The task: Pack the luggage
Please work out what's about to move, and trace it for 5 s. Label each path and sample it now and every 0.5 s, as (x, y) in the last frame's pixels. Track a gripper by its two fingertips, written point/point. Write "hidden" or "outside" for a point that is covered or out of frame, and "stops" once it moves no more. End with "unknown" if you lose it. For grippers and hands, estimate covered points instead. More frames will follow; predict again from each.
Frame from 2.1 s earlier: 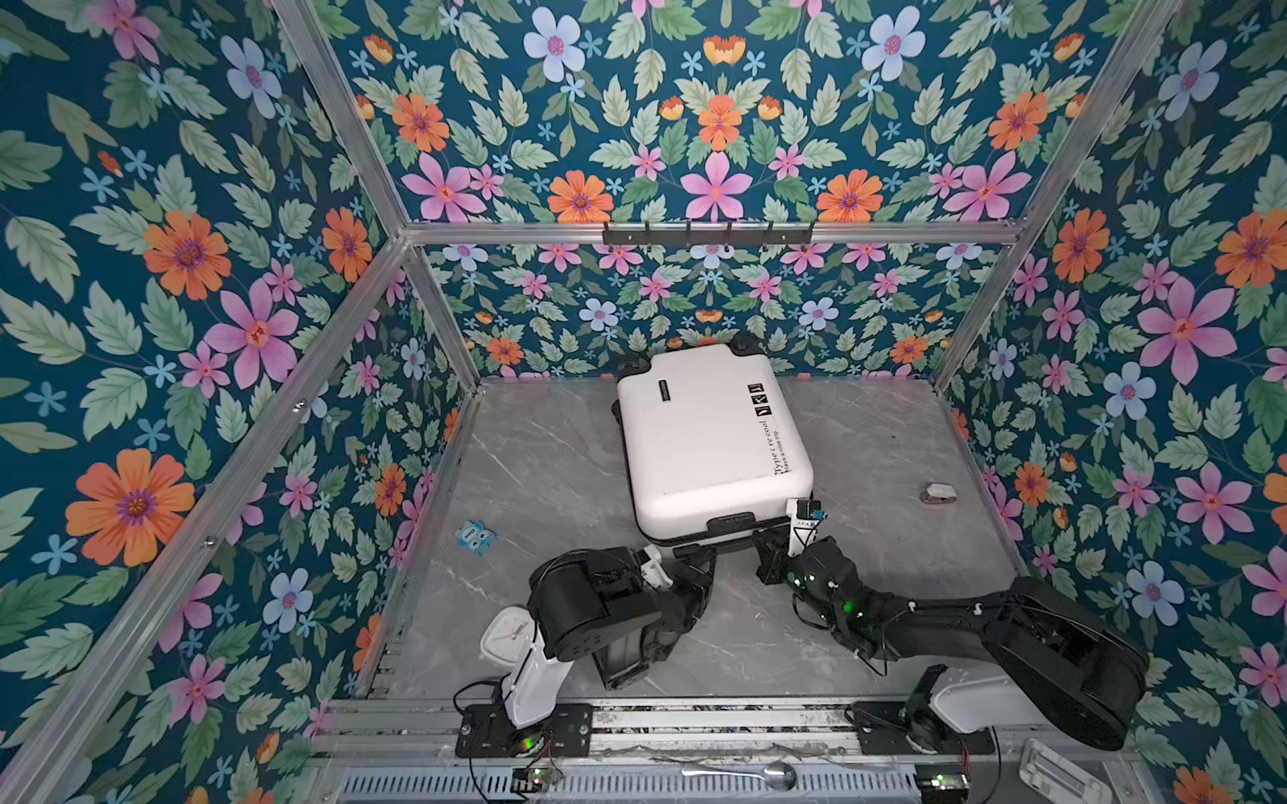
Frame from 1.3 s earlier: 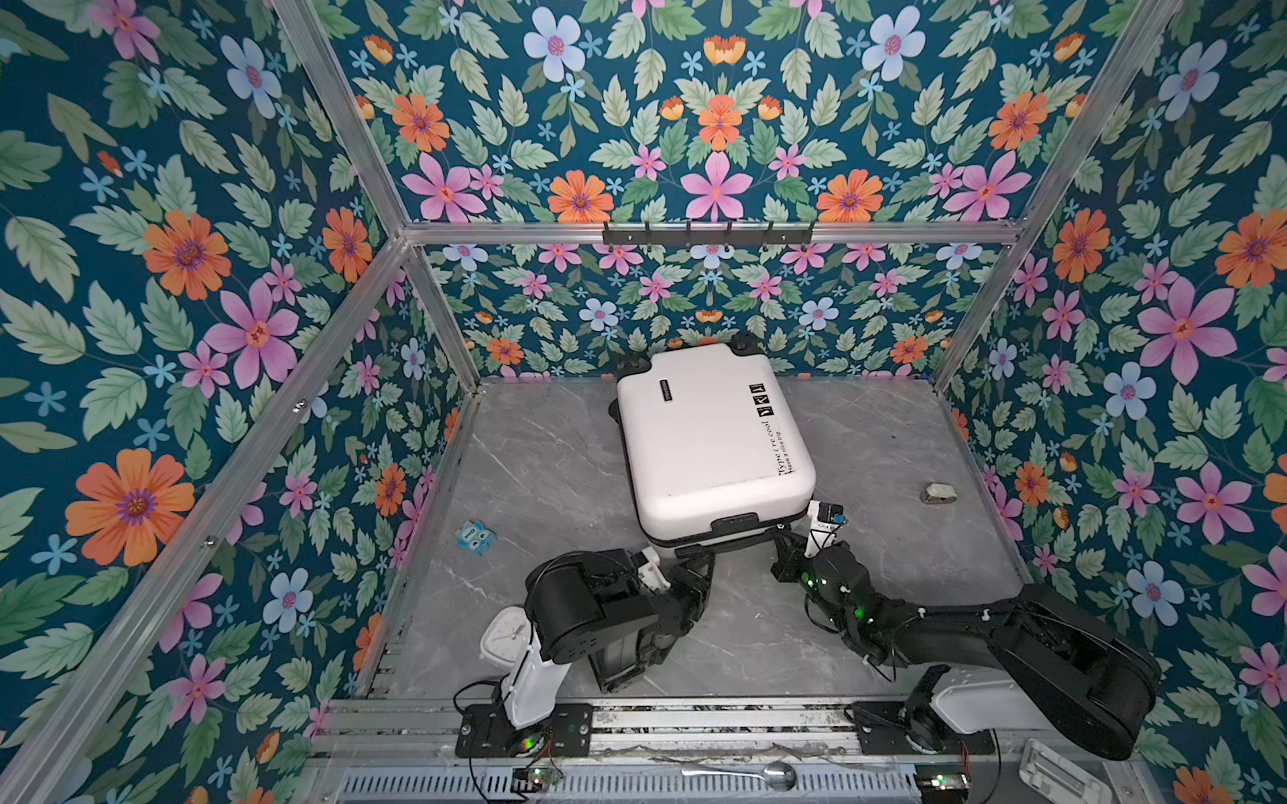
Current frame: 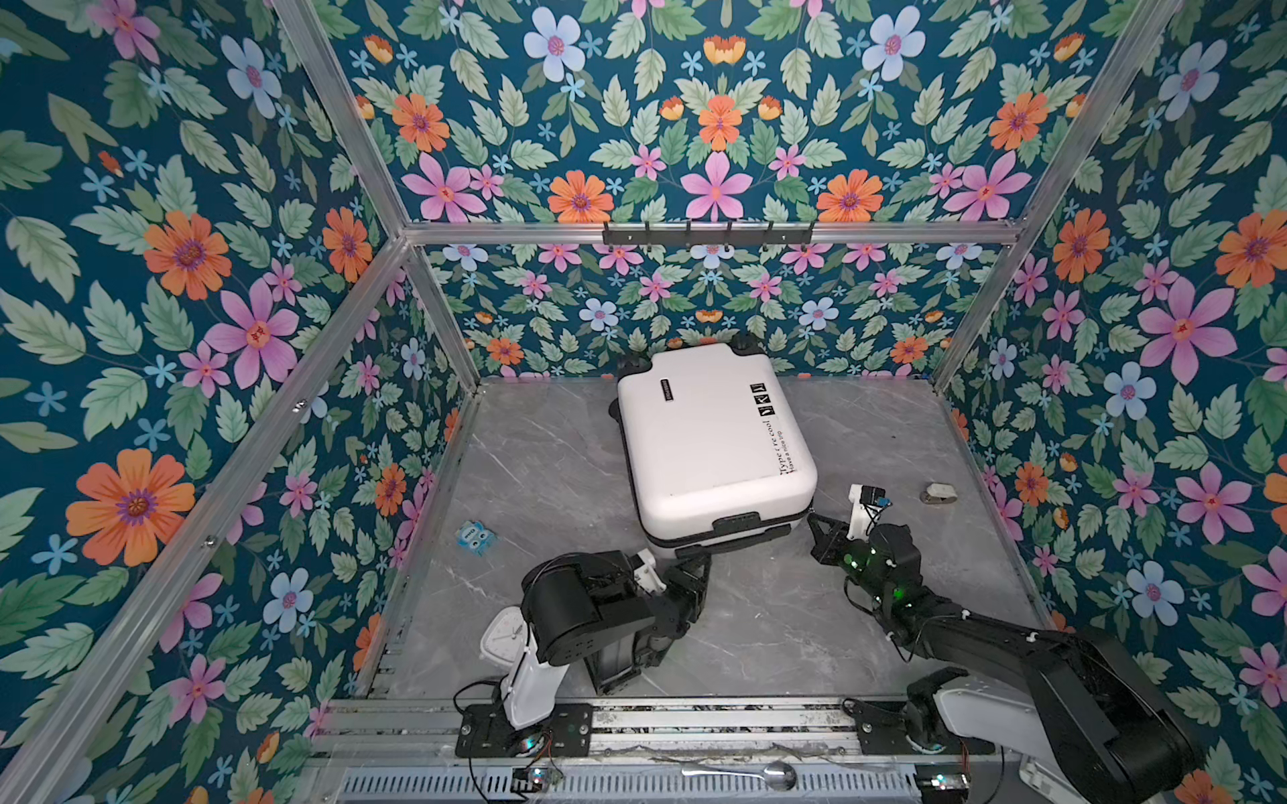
robot's left gripper: (703, 561)/(704, 556) (703, 562)/(703, 557) (695, 568)/(696, 564) (701, 555)/(702, 551) (722, 556)/(732, 545) (684, 472)/(738, 472) (582, 412)/(643, 405) (504, 497)/(555, 479) (490, 509)/(541, 490) stops
robot's right gripper: (812, 517)/(812, 517) (816, 506)/(816, 506) (815, 479)/(815, 479) (812, 483)/(836, 488) (839, 481)/(882, 490) (845, 479)/(889, 484) (840, 453)/(887, 458) (854, 482)/(906, 488) (869, 501)/(922, 510) (873, 489)/(927, 498) (864, 487)/(914, 494)

